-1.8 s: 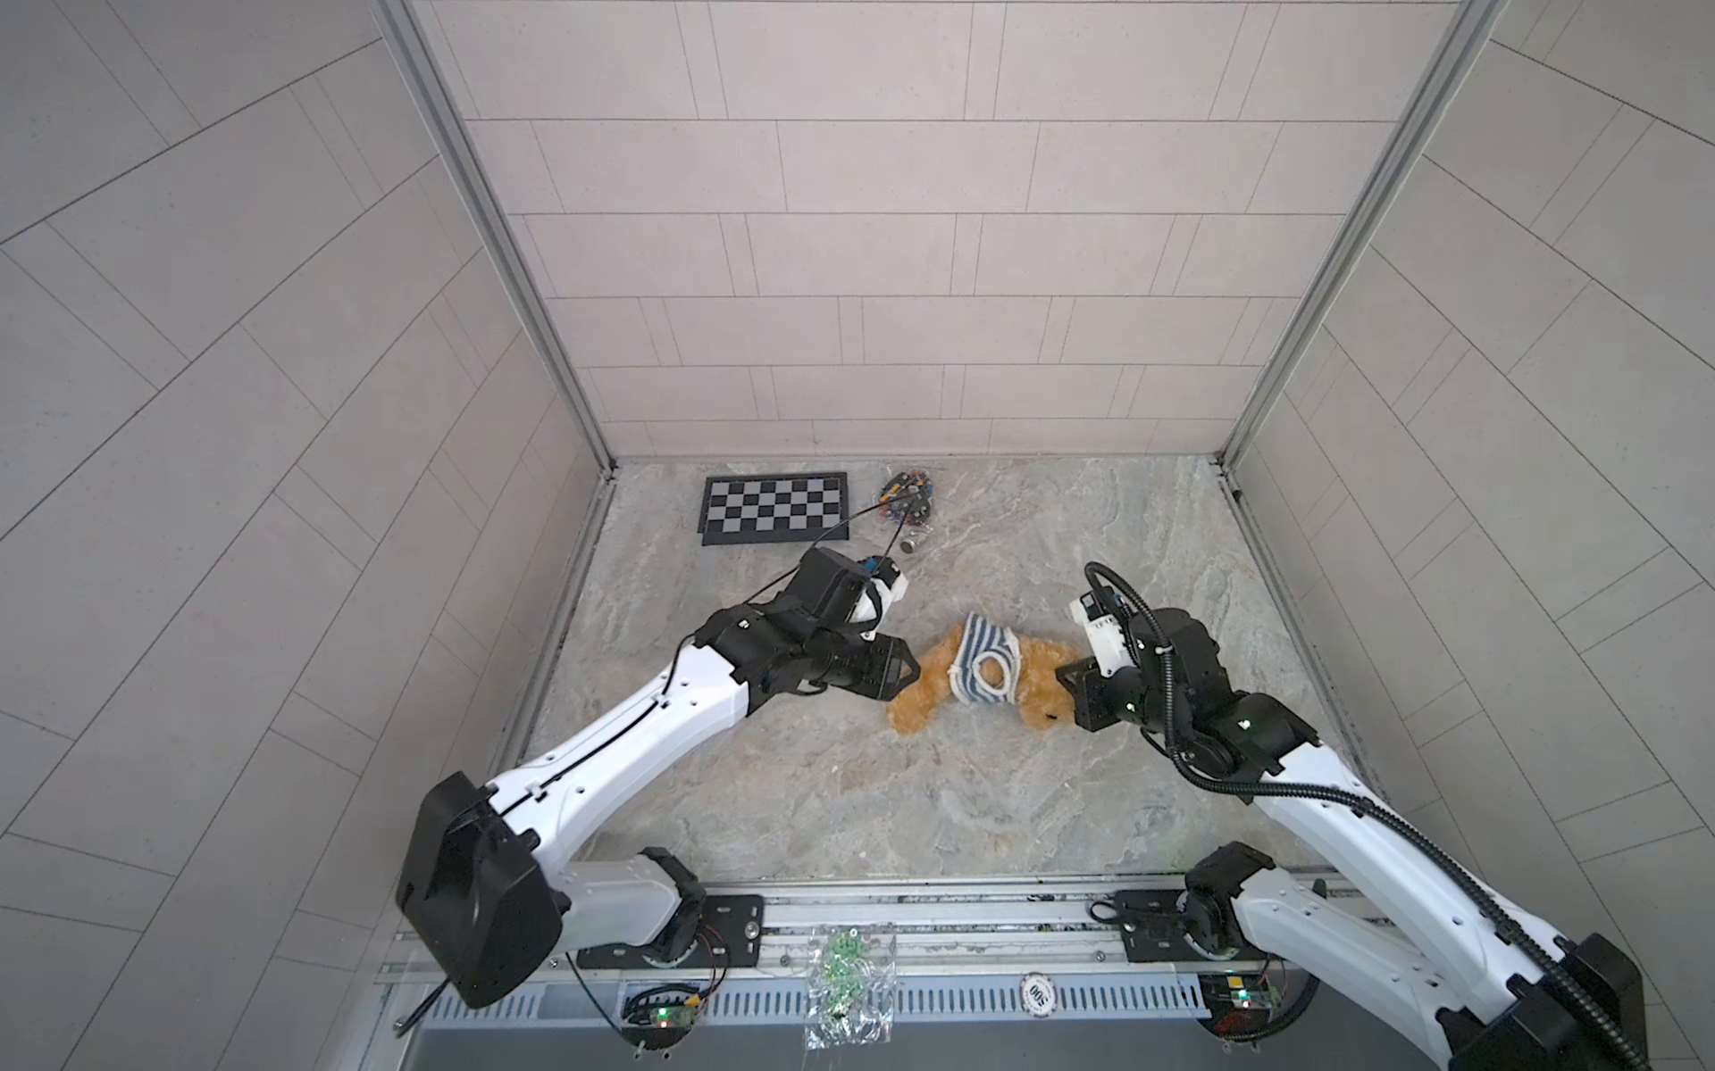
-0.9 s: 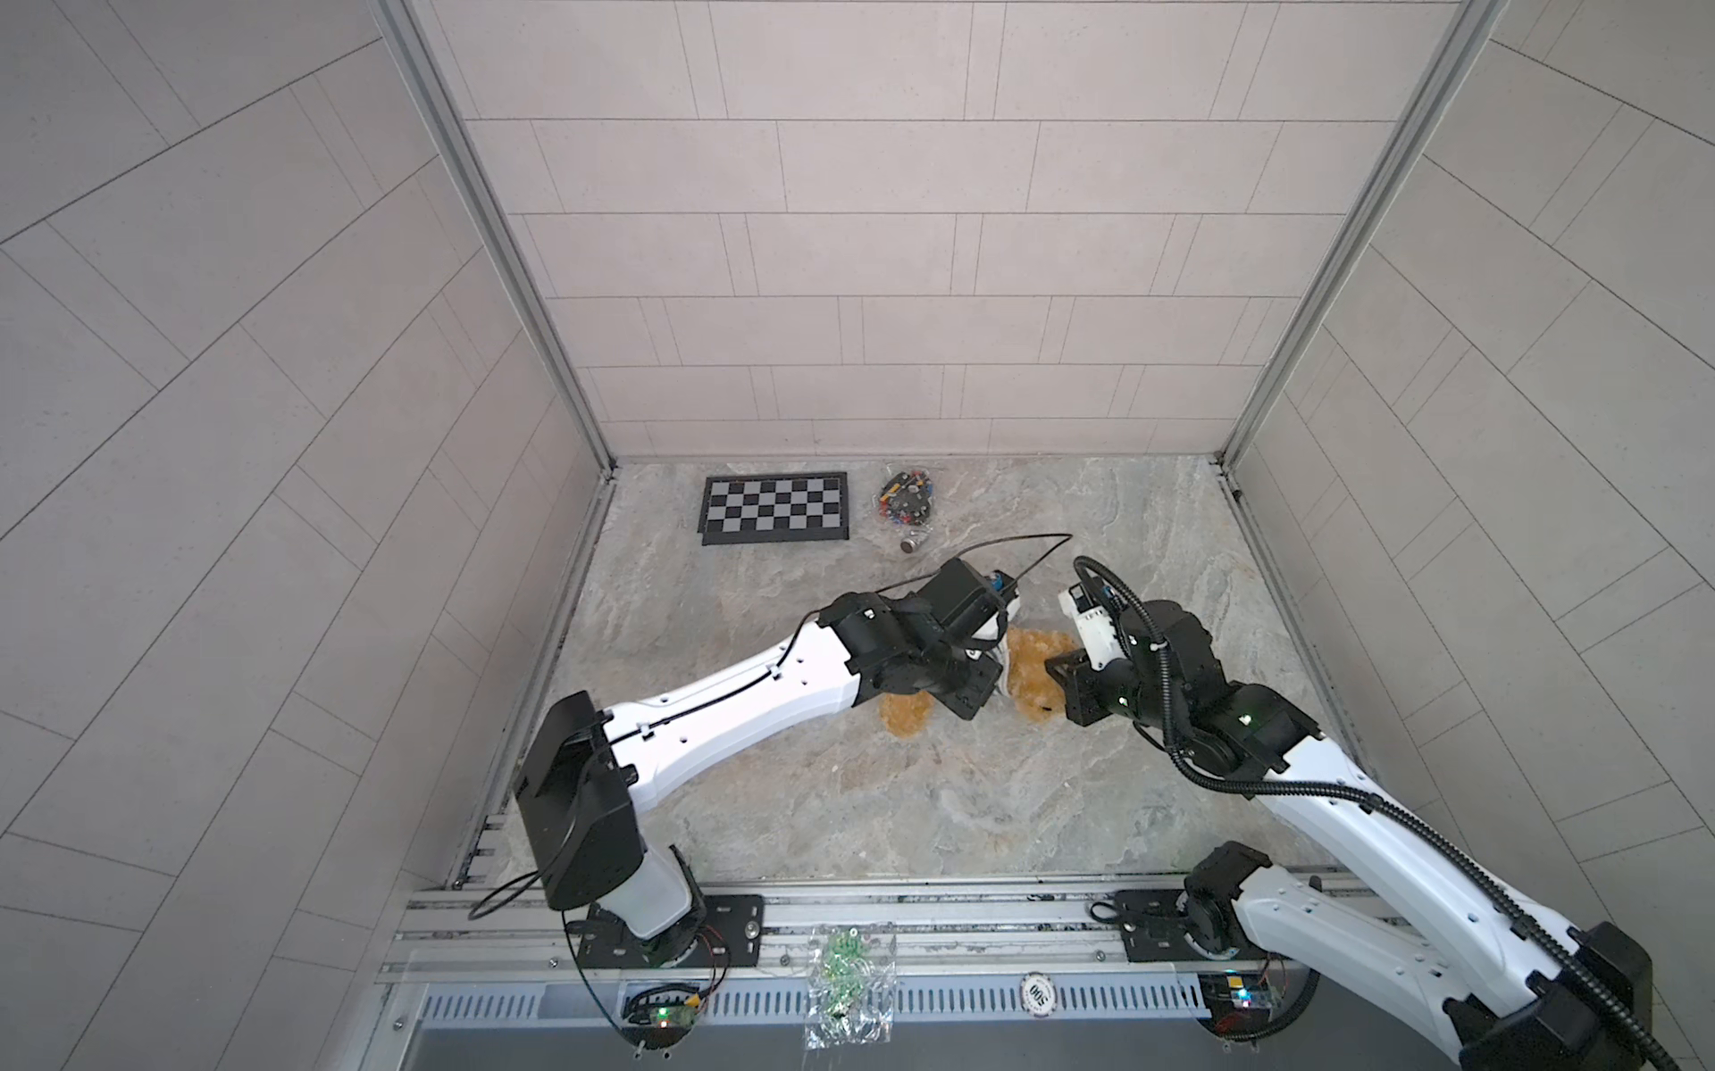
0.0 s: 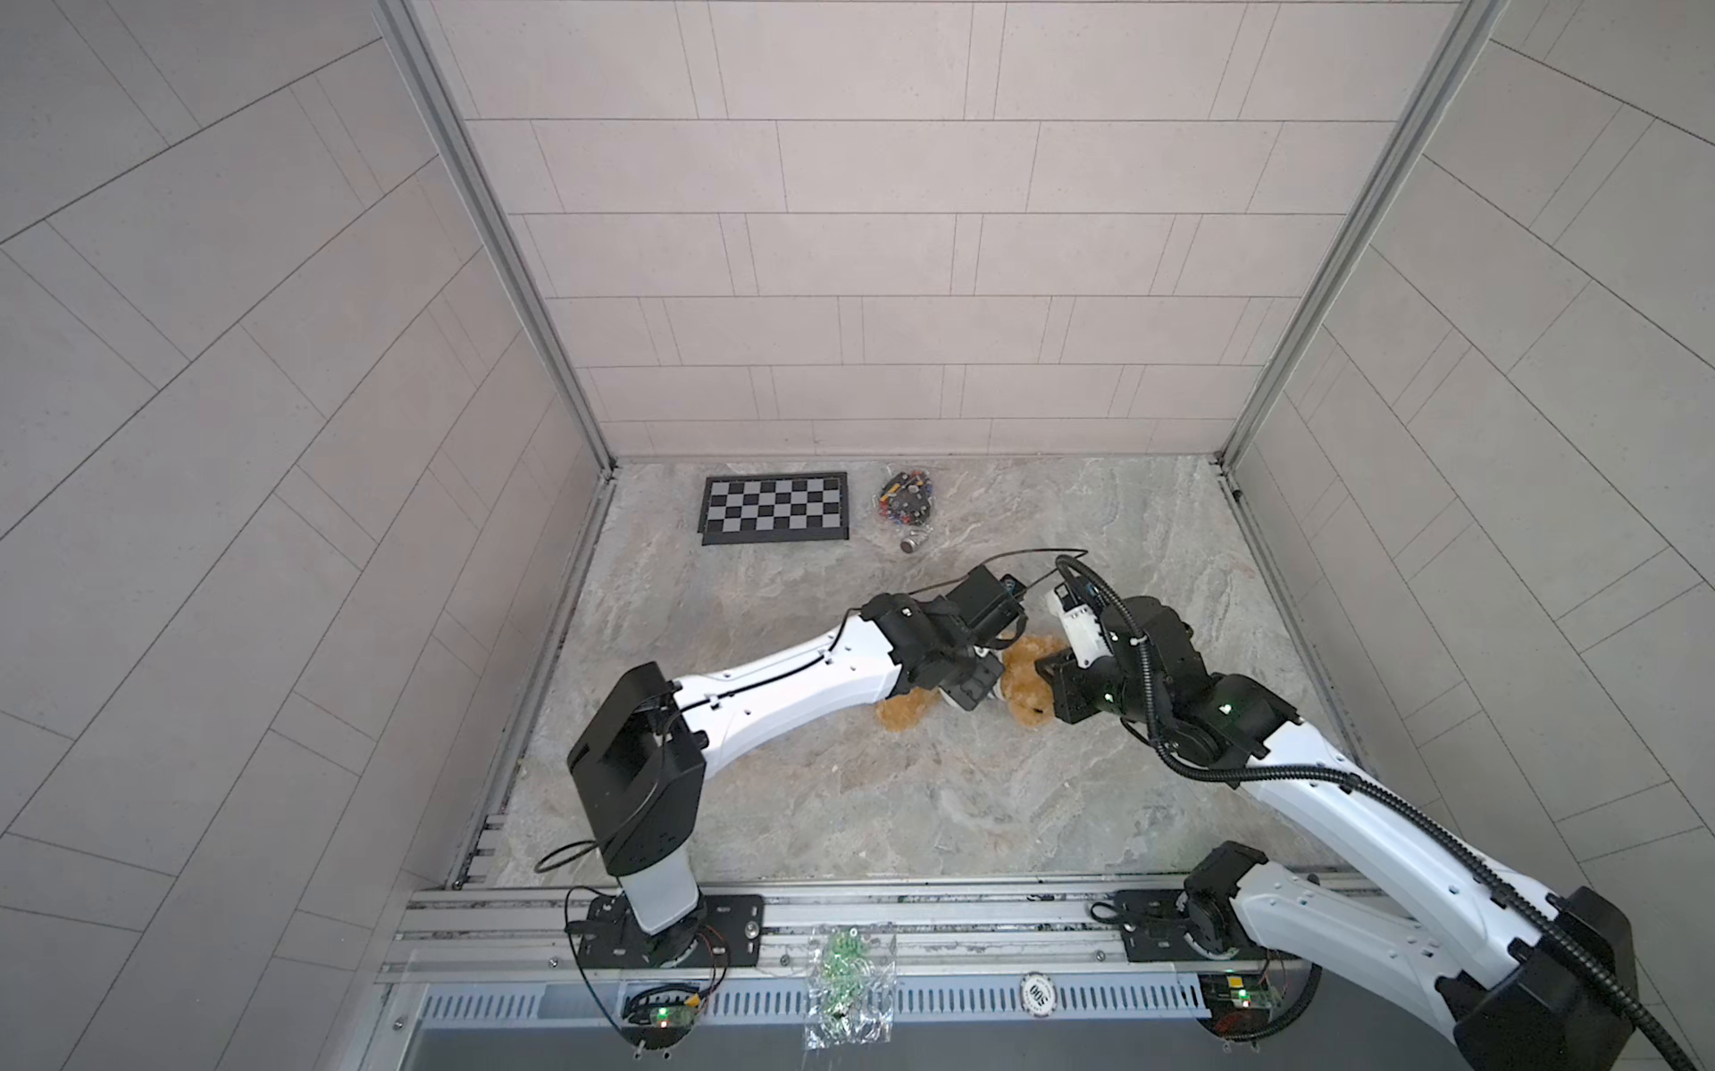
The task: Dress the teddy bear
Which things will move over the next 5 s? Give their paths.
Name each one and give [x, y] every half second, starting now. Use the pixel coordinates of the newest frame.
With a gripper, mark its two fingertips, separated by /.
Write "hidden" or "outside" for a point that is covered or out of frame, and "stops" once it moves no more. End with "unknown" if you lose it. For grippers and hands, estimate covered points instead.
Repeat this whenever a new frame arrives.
brown teddy bear: [975, 675] [975, 672] [973, 681] [951, 683] [925, 670] [919, 662] [911, 651] [914, 656] [914, 667] stops
blue and white striped sweater: [973, 667] [970, 664] [964, 673] [944, 675] [922, 669] [913, 668] [911, 664] [911, 669] stops
left gripper: [981, 691]/[991, 677] [978, 688]/[989, 675] [961, 684]/[970, 671] [923, 671]/[927, 658] [883, 665]/[886, 654] [875, 679]/[877, 669] [879, 691]/[879, 683] [884, 696]/[884, 688] [882, 702]/[882, 691] [884, 696]/[884, 685] [886, 687]/[885, 676]
right gripper: [1034, 661]/[1045, 685] [1034, 661]/[1045, 683] [1028, 625]/[1040, 647] [983, 634]/[995, 653] [916, 684]/[928, 699] [890, 692]/[903, 705] [919, 688]/[930, 702] [925, 688]/[935, 702] [906, 696]/[916, 710] stops

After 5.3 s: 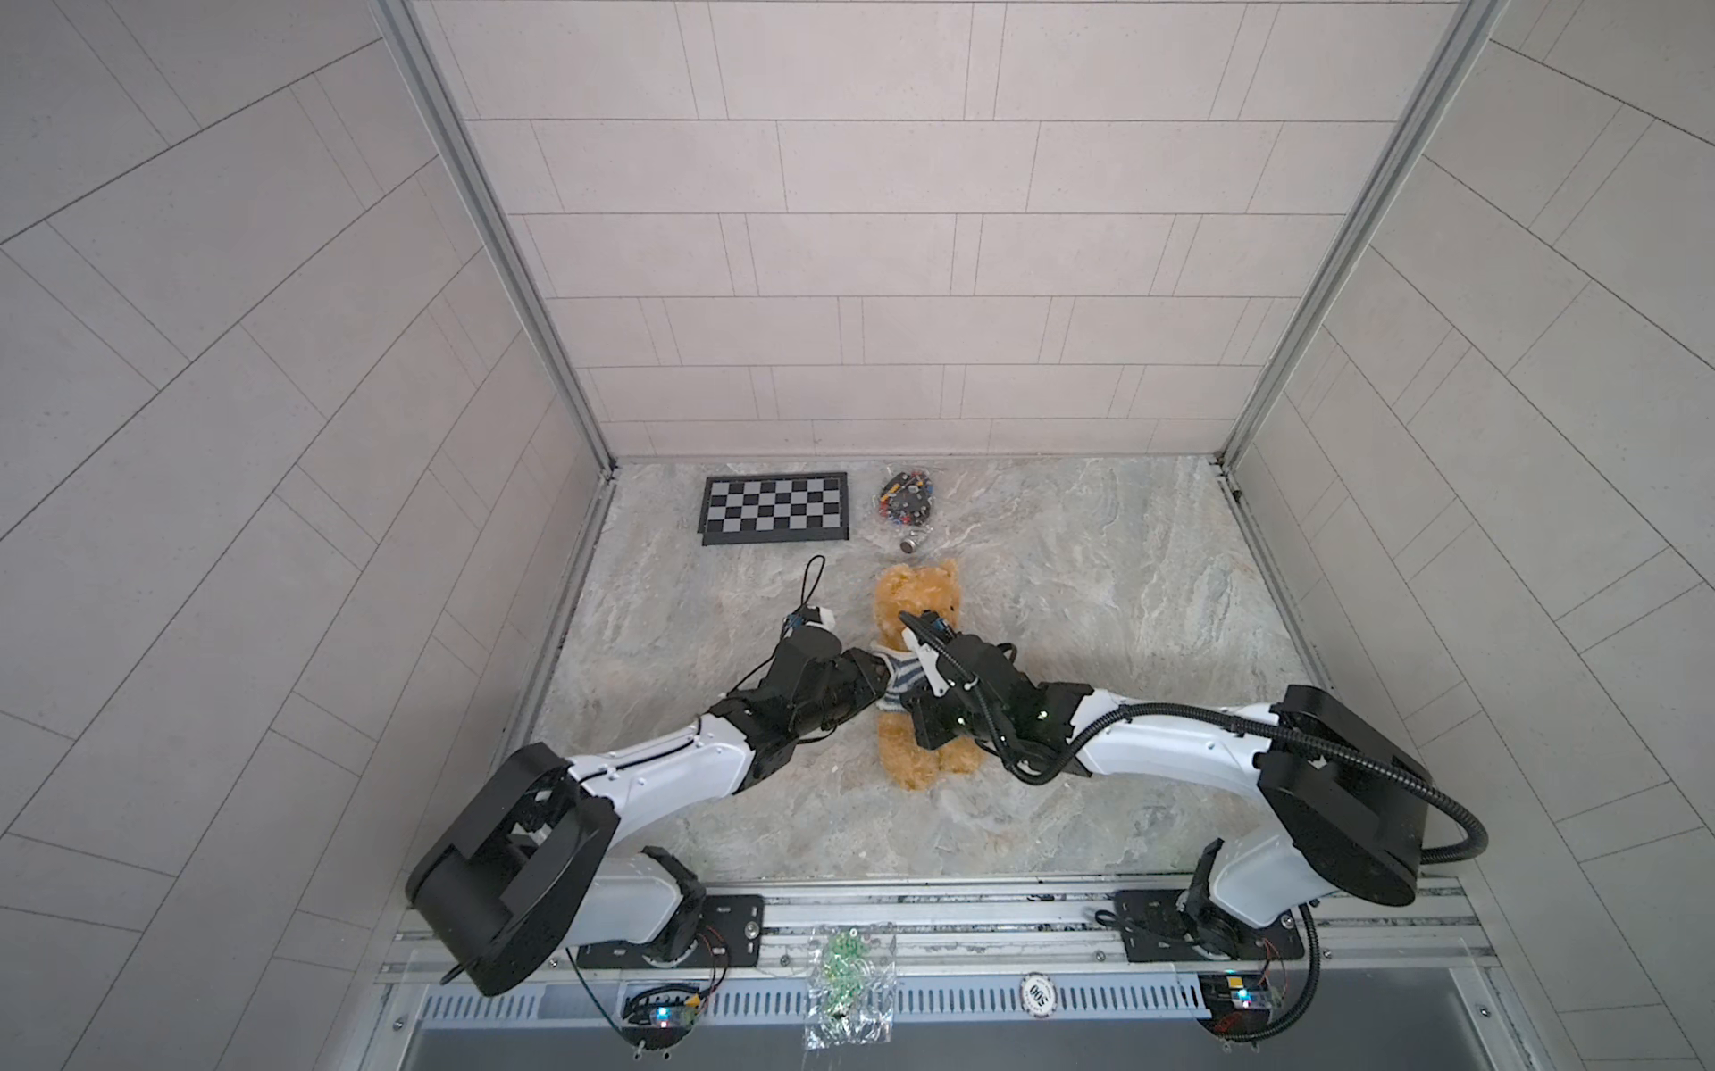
brown teddy bear: [922, 672] [927, 672] [935, 672] [946, 675] [940, 674] [935, 673] [926, 677] [925, 683] [938, 695] [949, 700] [953, 697]
blue and white striped sweater: [916, 677] [919, 677] [927, 675] [938, 677] [935, 681] [931, 684] [927, 689] [925, 694] [936, 706] [946, 710] [950, 707]
left gripper: [890, 680]/[887, 669] [884, 675]/[882, 664] [895, 664]/[892, 653] [900, 667]/[898, 656] [897, 677]/[894, 667] [894, 687]/[891, 678] [884, 704]/[883, 694] [882, 709]/[882, 698] [900, 707]/[900, 698] [914, 712]/[914, 704] [918, 721]/[918, 713]
right gripper: [903, 696]/[914, 710] [908, 696]/[919, 710] [911, 693]/[922, 707] [930, 696]/[941, 710] [932, 696]/[943, 710] [934, 696]/[945, 710] [953, 699]/[962, 713] [961, 702]/[973, 718] [940, 732]/[953, 748] [944, 743]/[956, 757] [972, 729]/[981, 742]

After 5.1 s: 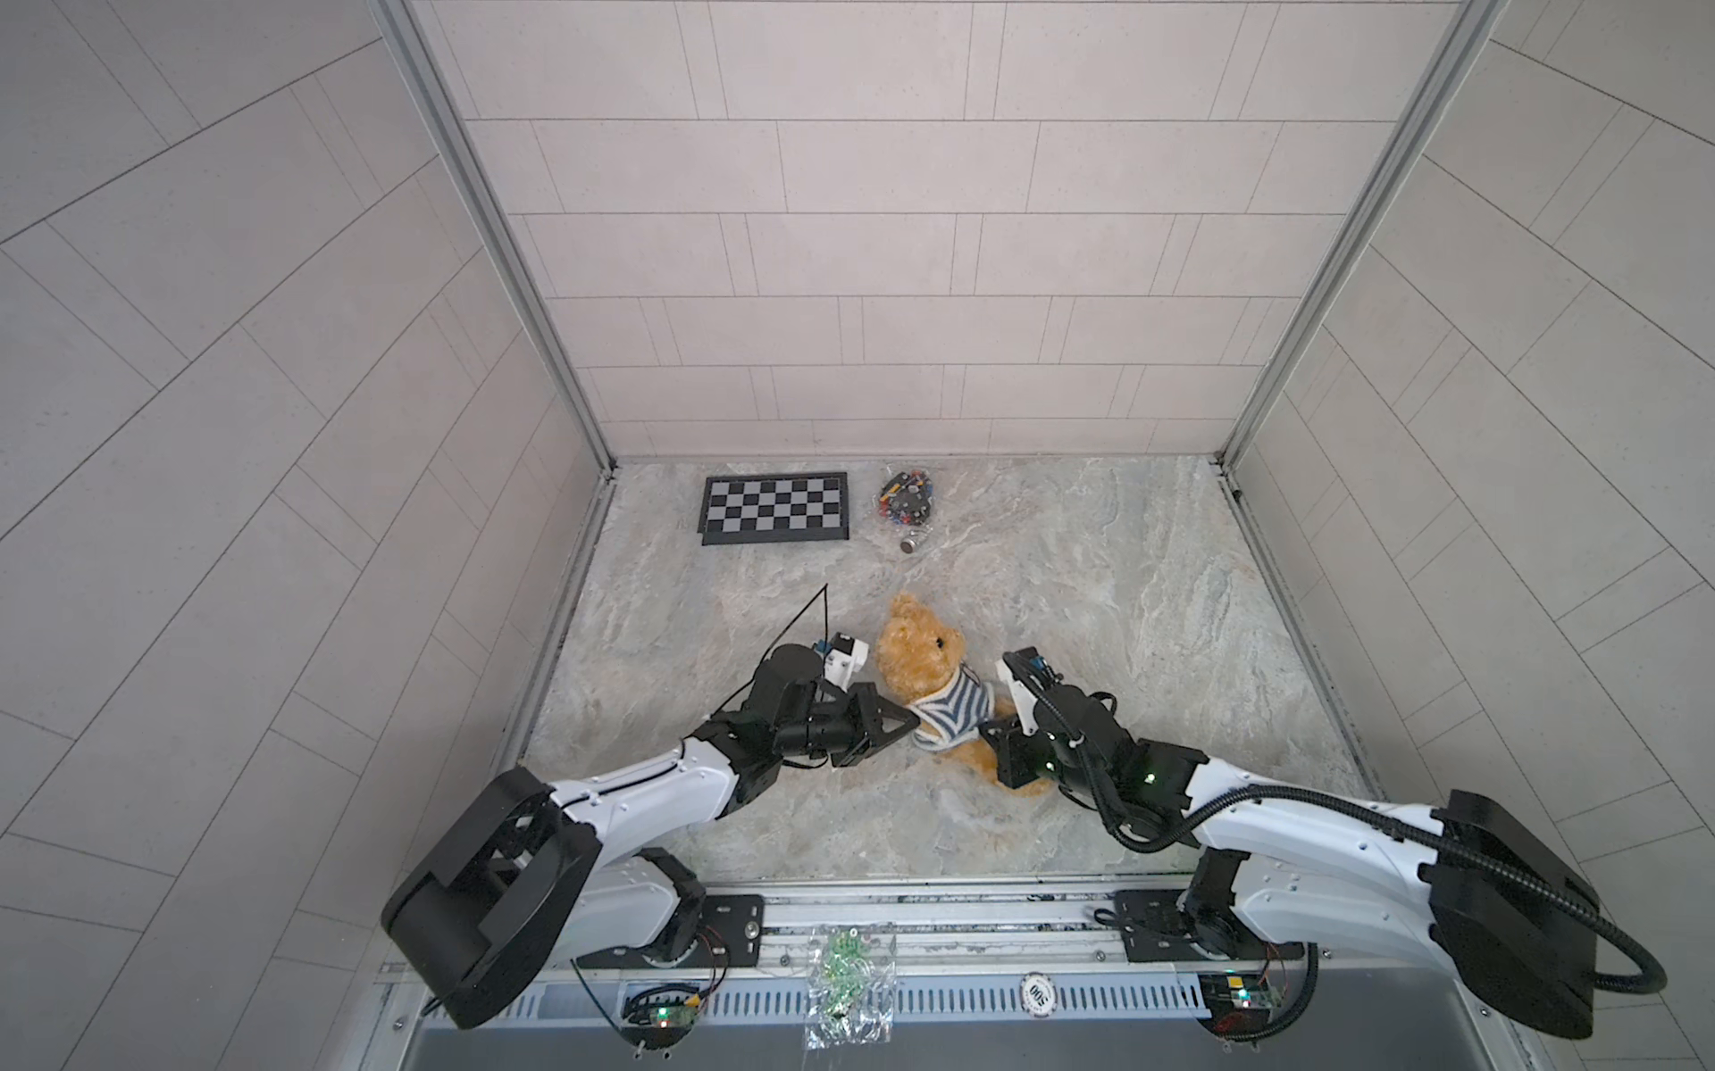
brown teddy bear: [954, 696] [965, 695] [976, 694] [980, 694] [983, 695] [986, 696] [988, 693] [989, 693] [973, 699] [986, 697] [993, 696]
blue and white striped sweater: [951, 707] [961, 706] [971, 704] [976, 704] [979, 704] [983, 704] [983, 701] [983, 702] [973, 702] [983, 703] [988, 703]
left gripper: [919, 723]/[919, 715] [929, 725]/[928, 717] [939, 728]/[936, 720] [947, 726]/[944, 717] [955, 723]/[952, 714] [963, 721]/[960, 710] [956, 720]/[953, 710] [951, 723]/[949, 712] [930, 734]/[927, 723] [930, 725]/[927, 715] [942, 729]/[940, 717]

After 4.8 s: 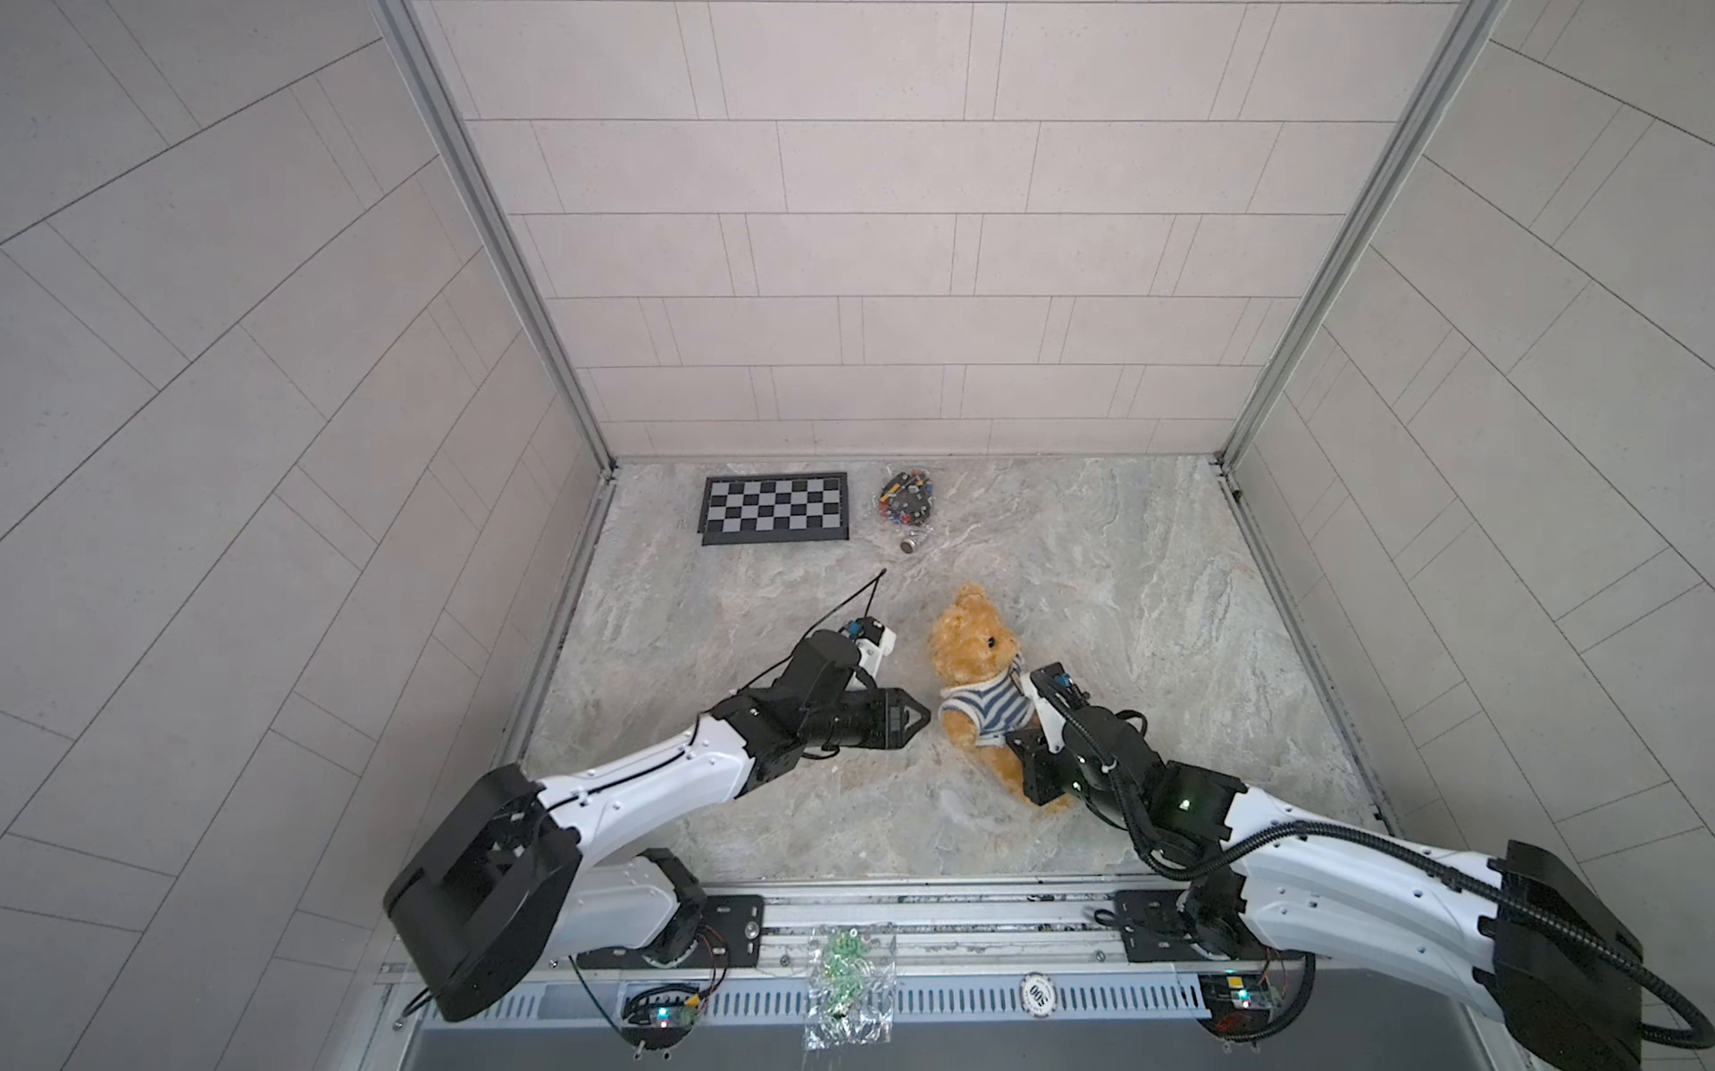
left gripper: [930, 720]/[927, 710] [959, 742]/[959, 728] [960, 740]/[957, 725] [939, 731]/[938, 717] [922, 736]/[921, 721] stops
right gripper: [1005, 736]/[1013, 750] [994, 734]/[1002, 747] [993, 734]/[1001, 747] [995, 732]/[1003, 745] [984, 723]/[992, 736] [965, 711]/[973, 726] [947, 701]/[955, 717] [974, 696]/[982, 712] [982, 699]/[991, 715] [952, 700]/[962, 716] [961, 693]/[969, 710]

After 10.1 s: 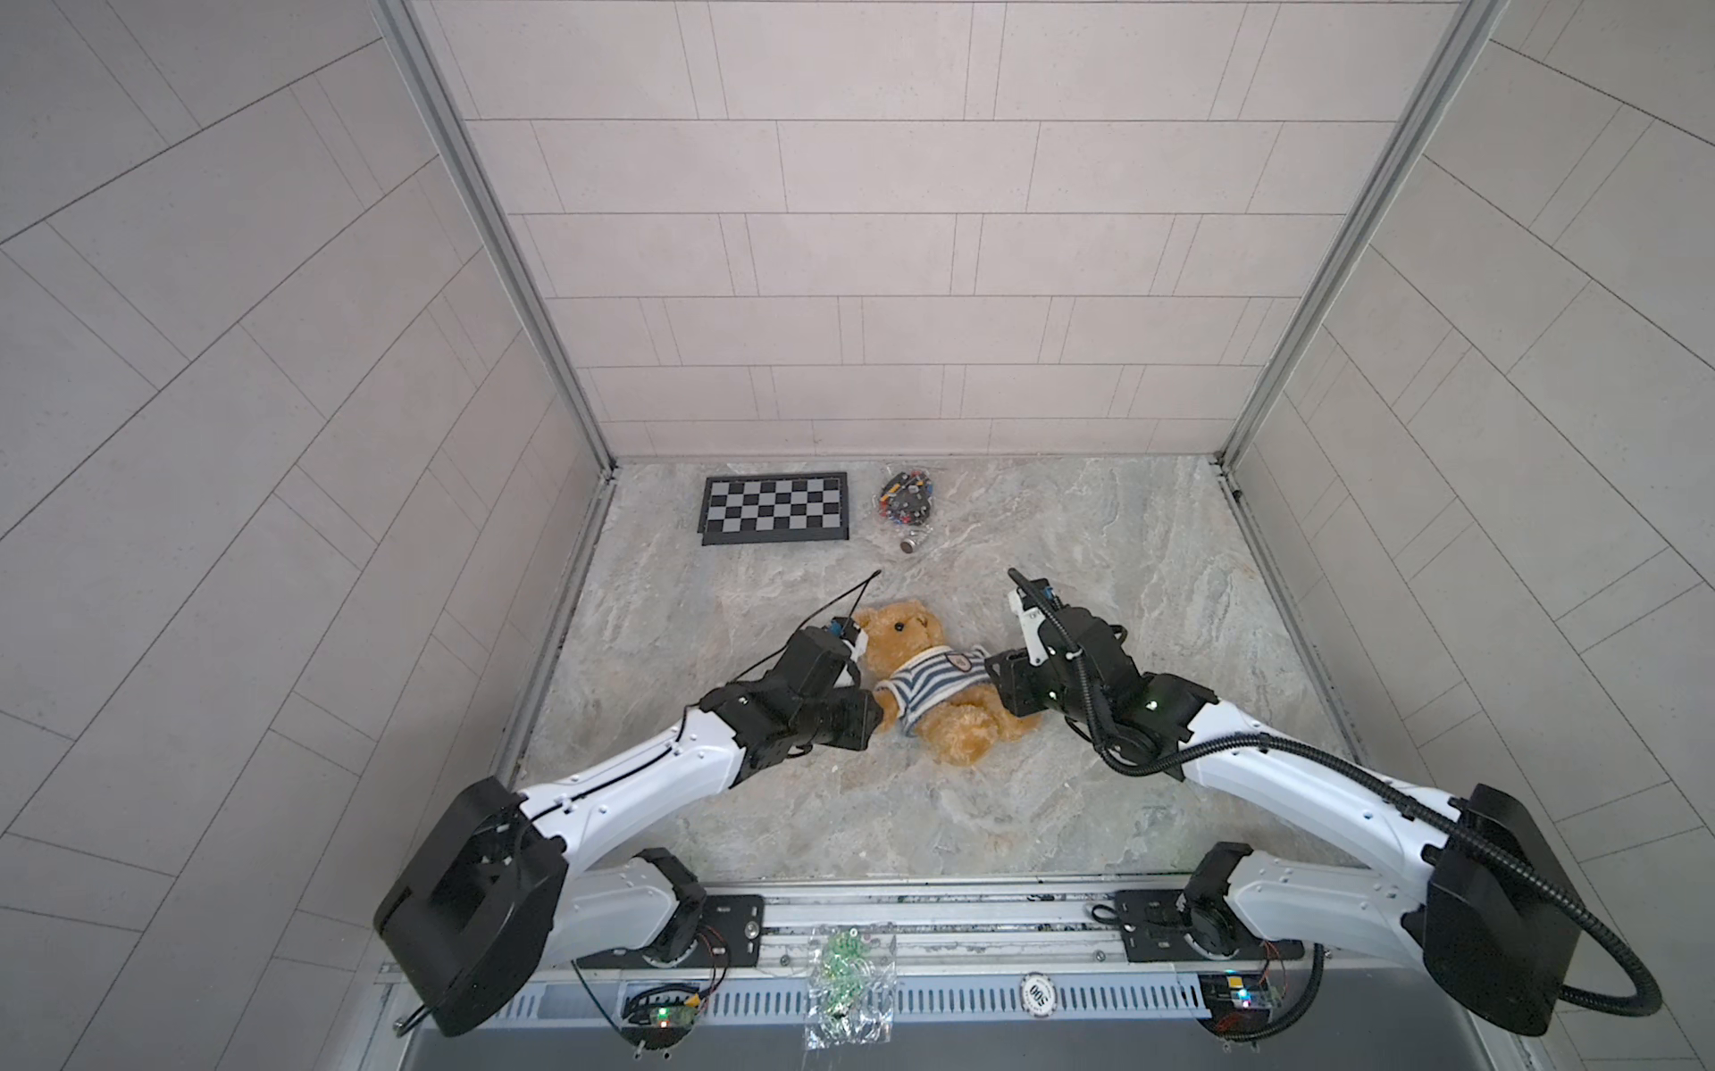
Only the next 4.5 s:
brown teddy bear: [935, 683] [940, 683] [940, 683] [923, 681] [896, 675] [867, 678] [867, 680] [866, 683] [855, 685] [852, 688]
blue and white striped sweater: [932, 683] [937, 680] [938, 677] [926, 675] [904, 676] [884, 682] [883, 685] [876, 685] [866, 688] [863, 696]
left gripper: [882, 720]/[879, 707] [916, 713]/[919, 699] [936, 706]/[944, 693] [904, 700]/[908, 687] [884, 682]/[886, 668] [878, 684]/[881, 669] [874, 691]/[876, 677] stops
right gripper: [983, 661]/[994, 677] [1009, 648]/[1021, 668] [1023, 643]/[1035, 665] [986, 670]/[996, 686] [930, 699]/[939, 712] [916, 698]/[927, 714] [939, 682]/[949, 700] [922, 675]/[930, 693] [895, 680]/[903, 699] [895, 693]/[903, 710]

